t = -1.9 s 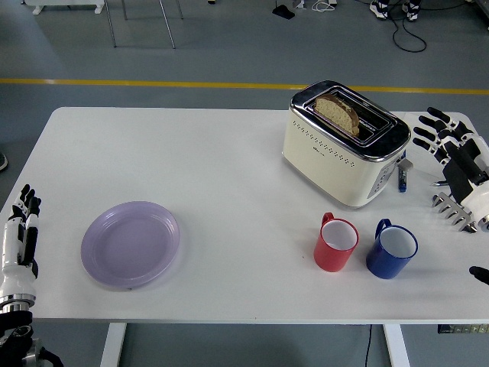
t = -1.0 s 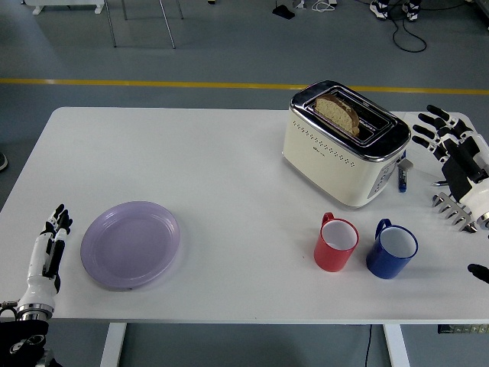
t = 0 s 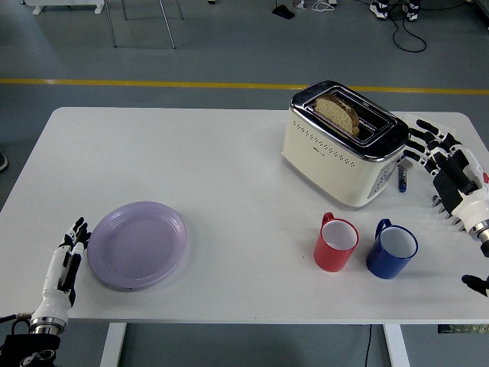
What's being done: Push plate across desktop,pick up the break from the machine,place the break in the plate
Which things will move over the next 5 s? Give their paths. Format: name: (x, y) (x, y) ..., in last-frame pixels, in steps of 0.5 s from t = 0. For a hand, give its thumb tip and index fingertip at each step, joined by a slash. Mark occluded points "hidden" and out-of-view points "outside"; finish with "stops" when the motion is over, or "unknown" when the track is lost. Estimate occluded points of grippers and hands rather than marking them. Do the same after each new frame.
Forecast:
purple plate: (137, 245) (146, 246) (153, 247) (156, 247) (157, 247) (165, 248) (179, 250) (198, 253) (215, 258) (225, 262) (239, 267)
left robot hand: (82, 233)/(82, 218) (91, 230)/(92, 214) (96, 227)/(98, 211) (96, 226)/(97, 210) (96, 225)/(98, 209) (105, 226)/(110, 210) (118, 225)/(125, 209) (134, 225)/(145, 211) (151, 231)/(164, 216) (160, 234)/(174, 220) (173, 235)/(189, 220)
right robot hand: (436, 154)/(417, 122) (432, 152)/(414, 120) (432, 152)/(413, 120) (432, 151)/(412, 119) (433, 149)/(413, 117) (434, 147)/(415, 115) (432, 146)/(413, 113) (430, 146)/(411, 113) (420, 154)/(400, 122) (418, 159)/(398, 127) (416, 159)/(396, 127)

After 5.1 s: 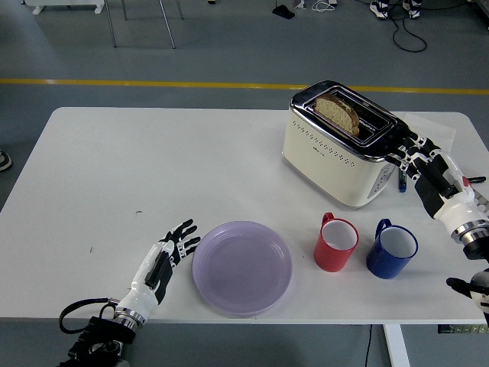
slice of bread: (335, 128) (335, 128) (335, 128) (335, 128) (335, 128) (335, 128) (335, 128) (336, 129) (340, 116) (328, 105) (286, 127)
left robot hand: (176, 235)/(192, 220) (186, 237)/(203, 223) (143, 207)/(155, 187) (96, 179)/(109, 158) (88, 179)/(100, 160) (99, 183)/(111, 164) (104, 187)/(116, 168) (105, 191)/(116, 172) (102, 191)/(113, 173) stops
right robot hand: (416, 159)/(396, 127) (417, 159)/(397, 127) (420, 135)/(403, 99) (395, 93)/(391, 55) (339, 98)/(347, 54) (323, 109)/(331, 73) (326, 117)/(335, 86) (327, 119)/(335, 94) (335, 100)/(342, 81) (326, 83)/(333, 63) (284, 100)/(288, 79)

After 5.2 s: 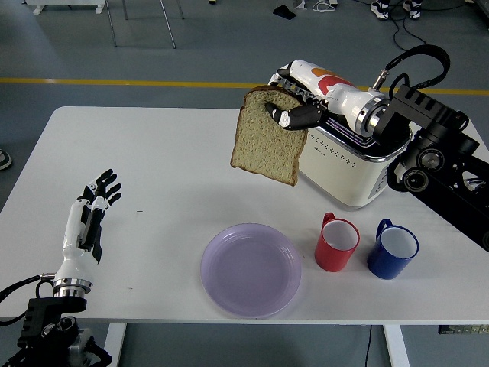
slice of bread: (269, 135) (270, 219) (253, 250) (241, 263) (243, 260) (246, 263) stops
left robot hand: (101, 189)/(112, 170) (93, 184)/(102, 165) (96, 184)/(105, 165) (94, 183)/(102, 164) (95, 184)/(103, 165) (98, 187)/(107, 167) (97, 186)/(105, 166) (93, 179)/(101, 158) (80, 167)/(89, 146) (78, 160)/(87, 138) (84, 159)/(94, 137)
right robot hand: (267, 106)/(270, 86) (263, 193)/(265, 174) (247, 223)/(249, 206) (233, 237)/(236, 220) (238, 236)/(239, 219) (242, 228)/(235, 204) (235, 204)/(223, 172) (253, 130)/(227, 79) (388, 102)/(368, 41) (472, 125)/(460, 69) (487, 148)/(479, 97)

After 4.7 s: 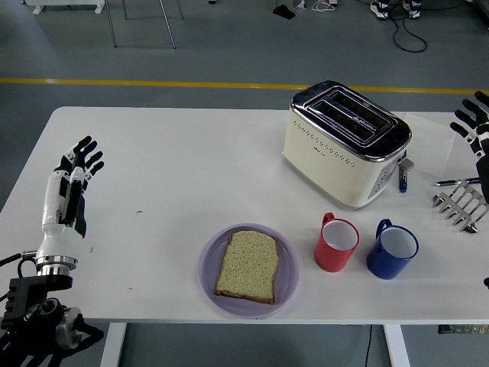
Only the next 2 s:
left robot hand: (80, 158)/(90, 137) (86, 160)/(97, 138) (83, 159)/(93, 137) (84, 162)/(94, 141) (87, 168)/(97, 147)
right robot hand: (484, 144)/(475, 93) (487, 151)/(482, 99) (487, 150)/(482, 98) (487, 153)/(478, 102) (487, 158)/(476, 107)

